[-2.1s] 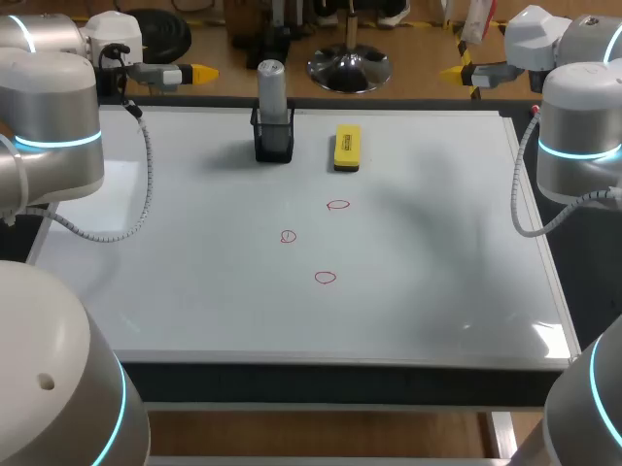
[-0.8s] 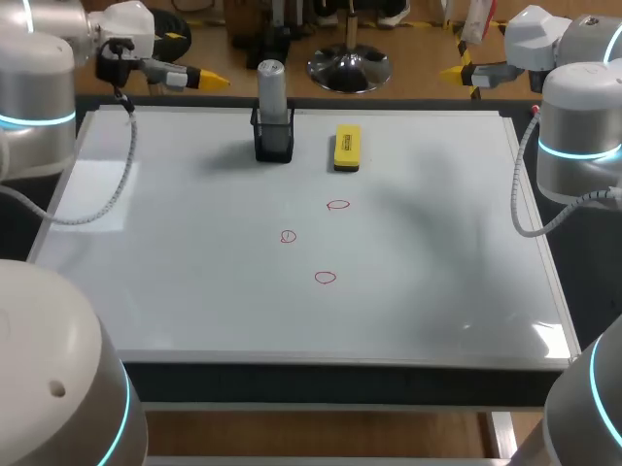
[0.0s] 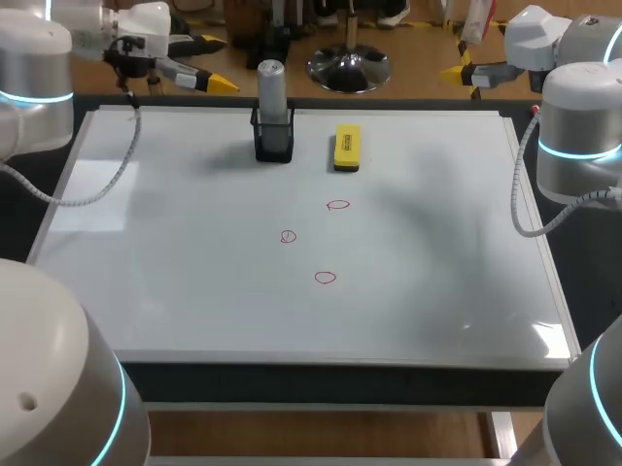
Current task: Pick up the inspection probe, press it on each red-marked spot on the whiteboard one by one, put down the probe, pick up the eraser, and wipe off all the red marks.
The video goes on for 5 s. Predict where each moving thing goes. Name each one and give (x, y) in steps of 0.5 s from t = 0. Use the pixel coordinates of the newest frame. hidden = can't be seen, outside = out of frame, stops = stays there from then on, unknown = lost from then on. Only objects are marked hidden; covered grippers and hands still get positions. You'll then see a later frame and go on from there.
gray cylindrical inspection probe: (273, 107) (273, 107) (273, 107) (273, 107) (273, 107) (273, 106) (273, 102) (272, 94) (270, 77) (262, 58) (239, 53)
robot's left gripper: (232, 64) (247, 68) (264, 74) (281, 81) (285, 84) (287, 84) (287, 84) (285, 73) (285, 55) (277, 33) (252, 29)

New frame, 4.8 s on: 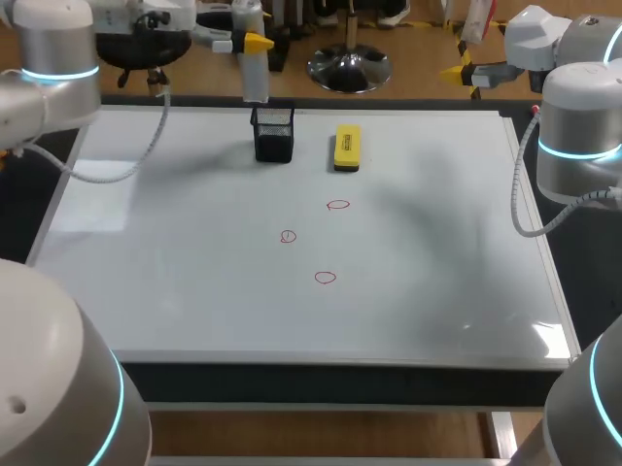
gray cylindrical inspection probe: (252, 49) (219, 59) (184, 76) (158, 104) (144, 117) stops
robot's left gripper: (264, 28) (230, 36) (194, 53) (170, 78) (154, 92) stops
robot's right gripper: (470, 52) (470, 52) (470, 52) (470, 52) (470, 52) (470, 52) (463, 57) (431, 67) (406, 73) (390, 86) (390, 89)

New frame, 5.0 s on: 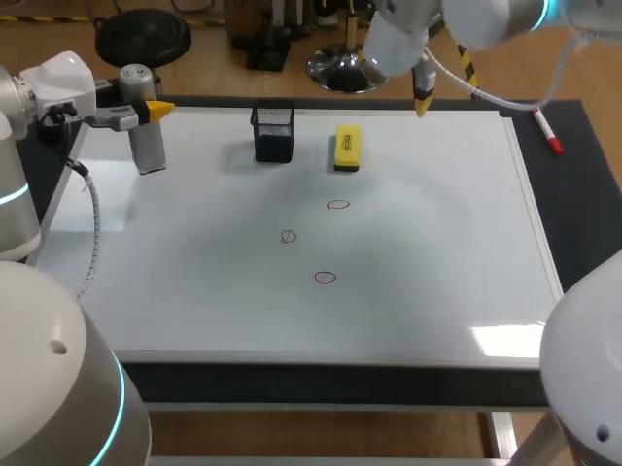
yellow whiteboard eraser: (347, 148) (347, 148) (347, 148) (347, 148) (347, 148) (347, 148) (352, 144) (388, 145) (433, 148) (457, 153) (468, 159)
robot's right gripper: (390, 89) (380, 98) (357, 127) (354, 141) (352, 148) (353, 149) (352, 143) (385, 131) (434, 138) (472, 156) (479, 164)

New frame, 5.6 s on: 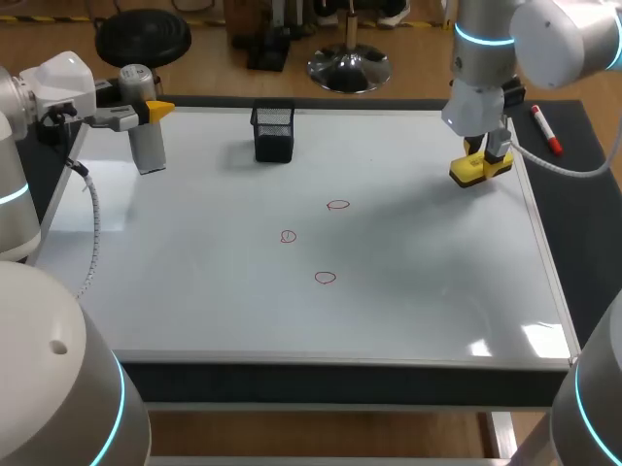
gray cylindrical inspection probe: (143, 119) (149, 123) (177, 144) (211, 167) (248, 183) (264, 188) (274, 191) (282, 194) (282, 194) (281, 194) (272, 193)
robot's left gripper: (153, 93) (157, 95) (188, 117) (223, 141) (262, 160) (291, 167) (297, 171) (296, 174) (297, 173) (297, 175) (288, 171)

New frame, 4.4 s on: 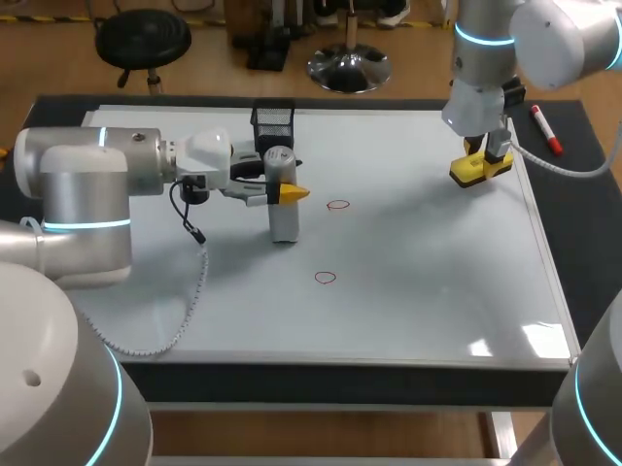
gray cylindrical inspection probe: (282, 194) (279, 193) (243, 192) (205, 194) (169, 204) (150, 215) (146, 218) (142, 221) stops
yellow whiteboard eraser: (481, 167) (481, 167) (481, 167) (481, 167) (481, 167) (476, 167) (465, 166) (453, 164) (409, 175) (339, 199) (302, 212)
robot's left gripper: (297, 175) (293, 173) (262, 172) (217, 169) (177, 176) (152, 190) (147, 194) stops
robot's right gripper: (481, 164) (481, 164) (481, 164) (481, 164) (481, 164) (481, 164) (481, 164) (470, 162) (411, 171) (340, 196) (302, 211)

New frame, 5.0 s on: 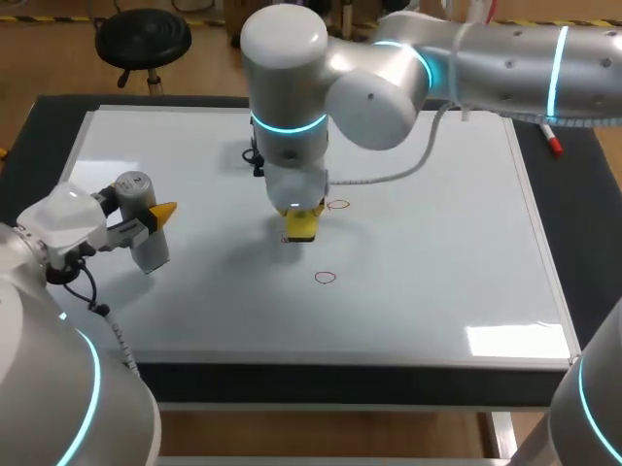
gray cylindrical inspection probe: (143, 222) (144, 222) (144, 222) (144, 222) (144, 222) (144, 222) (144, 222) (144, 222) (144, 222) (144, 222) (154, 216)
yellow whiteboard eraser: (302, 212) (280, 219) (278, 225) (287, 220) (300, 207) (312, 195) (358, 182) (427, 170) (472, 174) (482, 177) (483, 178)
robot's right gripper: (302, 211) (277, 218) (277, 227) (288, 226) (304, 220) (309, 199) (345, 178) (428, 164) (477, 173) (484, 176) (484, 176)

